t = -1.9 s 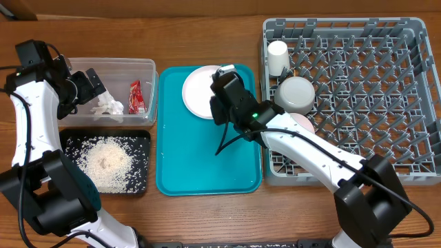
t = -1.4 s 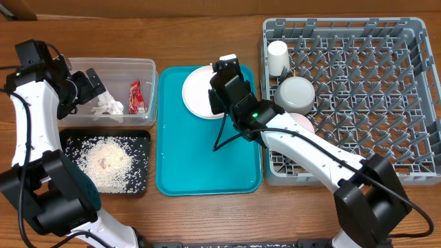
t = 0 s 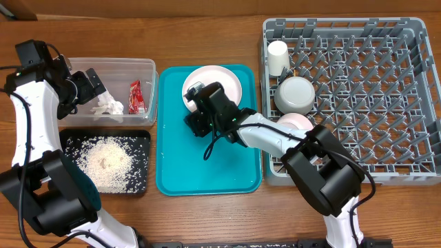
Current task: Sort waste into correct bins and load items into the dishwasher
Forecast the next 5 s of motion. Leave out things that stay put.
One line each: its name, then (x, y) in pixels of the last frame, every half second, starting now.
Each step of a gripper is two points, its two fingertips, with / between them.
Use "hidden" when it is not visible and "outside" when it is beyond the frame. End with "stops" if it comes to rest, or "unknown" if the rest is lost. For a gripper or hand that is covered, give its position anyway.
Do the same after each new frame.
pink plate: (212, 92) (212, 94) (220, 96) (222, 90) (248, 55) (320, 55) (344, 63) (343, 70) (342, 81) (342, 83) (333, 83)
robot's right gripper: (187, 121)/(199, 111) (200, 121)/(208, 116) (204, 120)/(207, 118) (197, 105)/(197, 105) (257, 59)/(257, 59) (351, 49)/(351, 49) (352, 55)/(352, 55) (349, 60)/(349, 60) (348, 66)/(348, 66) (348, 69)/(348, 70) (331, 70)/(332, 71)

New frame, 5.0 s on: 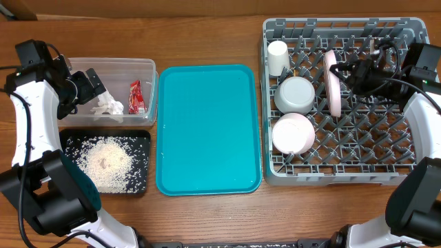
pink plate: (333, 83) (336, 82) (339, 82) (339, 81) (335, 81) (344, 86) (342, 84) (341, 90) (333, 95) stops
robot's right gripper: (331, 70)/(332, 71) (335, 68)/(337, 70) (344, 66)/(345, 67) (343, 67)/(343, 67) (334, 67)/(334, 67) (351, 71)/(351, 71) (351, 67)/(351, 67) (348, 72)/(348, 76) (350, 67)/(350, 78) (315, 51)/(333, 54) (276, 79)/(292, 77)

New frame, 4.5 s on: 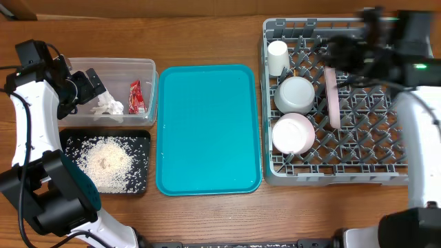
robot's right gripper: (315, 51)/(333, 54) (276, 79)/(292, 77) (269, 83)/(276, 82) (265, 88)/(271, 88) (266, 92)/(268, 92) (259, 88)/(269, 87) (246, 75)/(276, 71) (246, 75)/(277, 72) (248, 51)/(280, 48) (282, 31)/(324, 26) (301, 100)/(339, 94)

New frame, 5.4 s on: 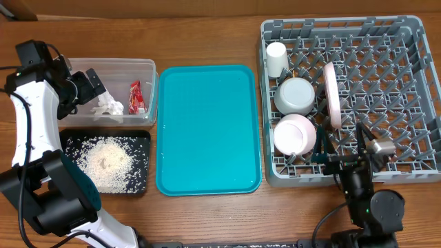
robot's left gripper: (76, 106)/(104, 88) (76, 106)/(104, 88) (76, 106)/(104, 88) (76, 106)/(104, 88) (76, 106)/(104, 88) (76, 106)/(104, 88) (80, 98)/(110, 81) (132, 67)/(175, 69) (125, 127)/(168, 131) (129, 118)/(168, 127) (127, 133)/(164, 139)
robot's right gripper: (321, 126)/(358, 123) (316, 137)/(351, 133) (313, 142)/(348, 138) (312, 143)/(349, 137) stops

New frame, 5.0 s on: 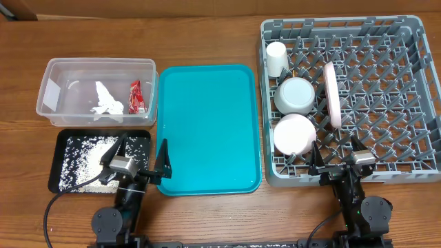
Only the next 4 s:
robot's left gripper: (127, 133)/(164, 139) (121, 147)/(156, 145) stops

